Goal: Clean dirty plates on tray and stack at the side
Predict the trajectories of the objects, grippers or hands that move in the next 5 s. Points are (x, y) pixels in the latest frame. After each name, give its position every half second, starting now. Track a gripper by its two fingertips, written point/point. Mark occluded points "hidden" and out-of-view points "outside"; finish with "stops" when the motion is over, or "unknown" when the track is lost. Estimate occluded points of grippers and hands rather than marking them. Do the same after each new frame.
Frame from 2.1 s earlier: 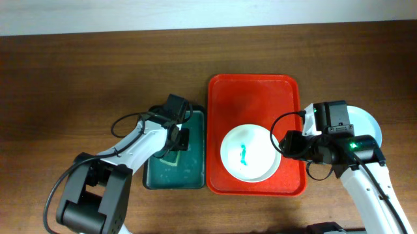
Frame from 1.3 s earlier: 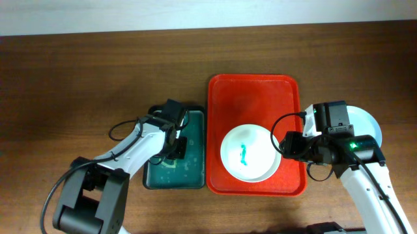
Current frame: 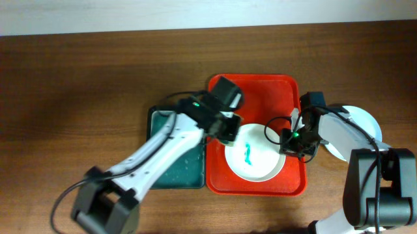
white plate: (255, 153) (253, 148) (252, 147) (252, 146) (250, 146) (250, 146) (250, 147) (243, 146) (193, 130) (179, 122) (178, 114)
green and yellow sponge: (229, 132) (250, 151) (239, 144) (254, 147) (229, 139) (209, 132) (176, 147) (178, 144) (178, 144) (178, 144) hidden
robot's left gripper: (230, 129)/(230, 129) (257, 150)/(257, 150) (233, 138)/(233, 138) (262, 150)/(262, 150) (228, 139)/(228, 139) (206, 121)/(206, 121) (171, 144)/(184, 146) (131, 129)/(169, 125) (119, 134)/(159, 129) stops
robot's right gripper: (280, 152)/(282, 153) (278, 150)/(279, 151) (278, 151)/(278, 151) (277, 152)/(278, 152) (276, 153)/(276, 153) (276, 153)/(276, 153) (276, 153)/(276, 153) (280, 149)/(281, 149) (217, 123)/(217, 123) (211, 112)/(211, 112) (214, 110)/(214, 110)

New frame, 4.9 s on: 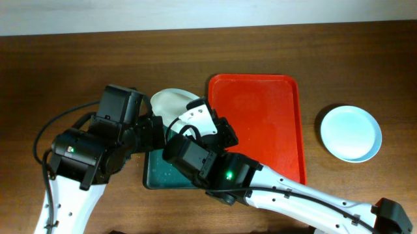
white plate: (178, 114) (179, 114) (179, 113) (179, 113) (203, 109) (270, 97) (338, 118) (350, 130) stops
robot's right gripper: (213, 111)/(213, 111) (214, 110)/(215, 110) (214, 110)/(214, 110) (214, 110)/(214, 110) (219, 106)/(219, 106) (257, 100)/(257, 100) (373, 139)/(373, 140) (364, 123)/(375, 141) (295, 173)/(328, 159) (298, 159)/(337, 140) (271, 159)/(302, 141)

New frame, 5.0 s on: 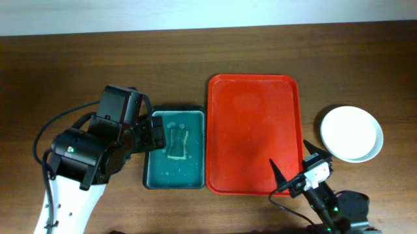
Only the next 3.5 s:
robot's left gripper: (119, 134)/(159, 129) (119, 134)/(159, 129) (116, 128)/(156, 122) (98, 144)/(135, 140) (104, 144)/(139, 142) (109, 150)/(142, 147) stops

